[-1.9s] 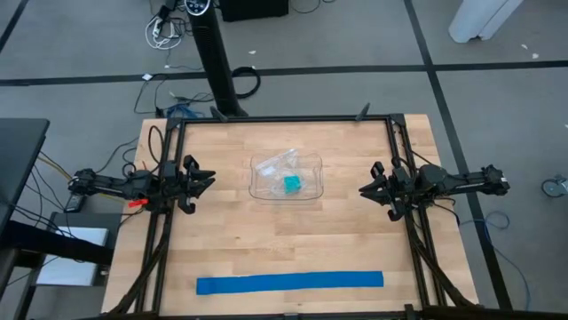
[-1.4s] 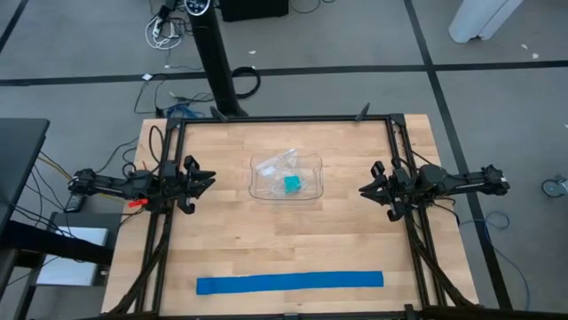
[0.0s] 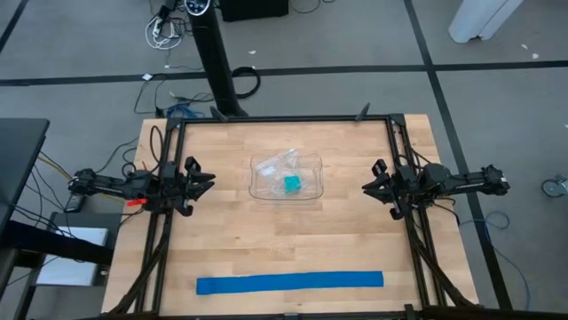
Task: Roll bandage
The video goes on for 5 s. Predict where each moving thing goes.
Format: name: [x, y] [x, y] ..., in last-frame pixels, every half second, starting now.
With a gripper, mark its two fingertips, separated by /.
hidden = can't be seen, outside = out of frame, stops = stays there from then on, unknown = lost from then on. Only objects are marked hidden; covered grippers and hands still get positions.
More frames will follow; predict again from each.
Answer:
robot's left gripper: [216, 177]/[215, 184] [218, 177]/[217, 184] [227, 178]/[227, 185] [246, 194]/[245, 203] [239, 240]/[236, 247] [231, 249]/[228, 257] [231, 244]/[229, 254] [231, 250]/[230, 259] [228, 256]/[227, 265] [219, 276]/[218, 286] [205, 276]/[204, 286]
robot's right gripper: [364, 191]/[362, 188] [362, 192]/[360, 188] [351, 190]/[350, 186] [333, 202]/[332, 198] [318, 226]/[316, 221] [293, 233]/[291, 228] [285, 215]/[285, 211] [291, 223]/[290, 219] [285, 242]/[284, 238] [268, 251]/[267, 247] [258, 258]/[256, 254]

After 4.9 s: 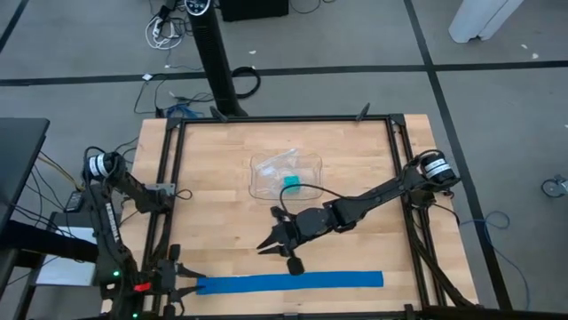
robot's left gripper: [206, 277]/[206, 287] [203, 280]/[203, 289] [199, 278]/[198, 286] [202, 287]/[201, 295] [205, 284]/[204, 293] [215, 281]/[215, 289] [231, 282]/[231, 291] [231, 273]/[232, 282] [221, 275]/[222, 284] [220, 276]/[221, 284] [280, 271]/[279, 280]
robot's right gripper: [259, 254]/[258, 250] [249, 272]/[248, 268] [263, 269]/[262, 265] [270, 257]/[269, 253] [279, 252]/[278, 249] [283, 253]/[283, 250] [283, 251]/[282, 248] [284, 254]/[284, 251] [286, 255]/[285, 252] [286, 256]/[285, 253] [303, 240]/[302, 237]

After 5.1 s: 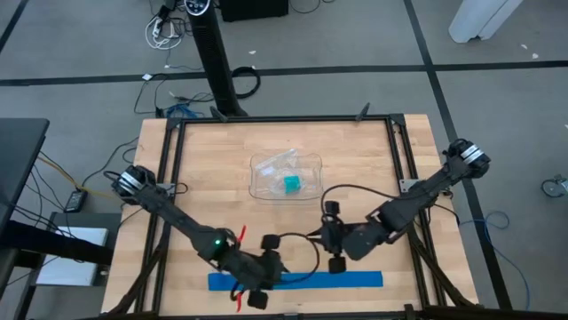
robot's left gripper: [289, 273]/[287, 282] [280, 272]/[278, 281] [236, 272]/[236, 280] [213, 292]/[213, 300] [212, 276]/[210, 284] [217, 274]/[215, 282] [228, 277]/[225, 284] [241, 275]/[239, 283] [259, 270]/[257, 278] [237, 278]/[235, 286] [230, 280]/[229, 288]
robot's right gripper: [308, 238]/[308, 236] [316, 236]/[316, 234] [310, 239]/[310, 237] [305, 232]/[305, 230] [303, 224]/[303, 222] [302, 223]/[302, 222] [302, 223]/[302, 222] [302, 224]/[302, 223] [302, 225]/[302, 223] stops

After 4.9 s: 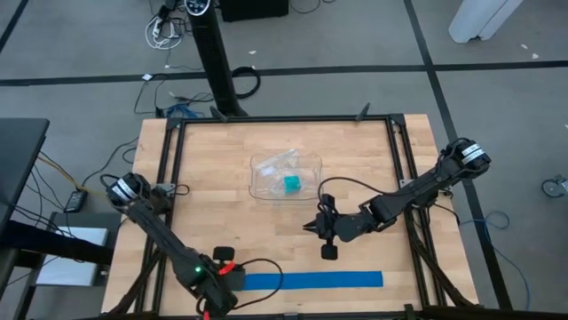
blue bandage: [303, 281] [304, 281] [307, 280] [311, 280] [312, 280] [312, 280] [314, 280] [315, 280] stops
robot's left gripper: [231, 279]/[229, 288] [235, 277]/[233, 285] [248, 276]/[246, 284] [264, 275]/[262, 283] [265, 272]/[264, 281] [245, 272]/[245, 280] [241, 268]/[240, 276] [252, 267]/[251, 274] [264, 268]/[263, 276] [274, 267]/[273, 275] [259, 264]/[258, 272]

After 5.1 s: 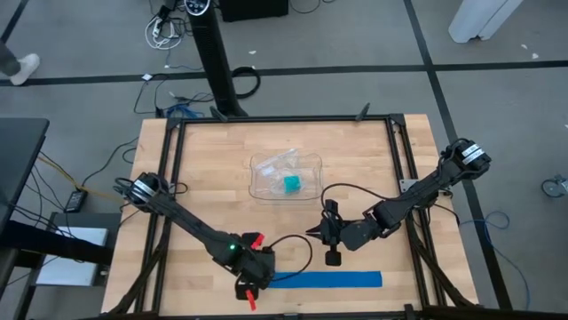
blue bandage: [319, 280] [319, 280] [319, 280] [323, 280] [325, 279] [326, 279] stops
robot's left gripper: [259, 265]/[258, 273] [261, 268]/[260, 276] [268, 270]/[267, 278] [283, 271]/[282, 279] [295, 268]/[294, 276] [276, 272]/[274, 279] [272, 272]/[269, 280] [284, 278]/[281, 285] [293, 274]/[290, 282] [305, 272]/[302, 280] [313, 265]/[311, 274]
robot's right gripper: [306, 234]/[306, 233] [306, 234]/[306, 233] [313, 228]/[313, 226] [322, 228]/[322, 226] [325, 225]/[325, 224] [326, 225]/[326, 223] [326, 224]/[326, 223] [326, 224]/[326, 223] [326, 224]/[326, 222] [329, 220]/[329, 218] [336, 226]/[336, 225]

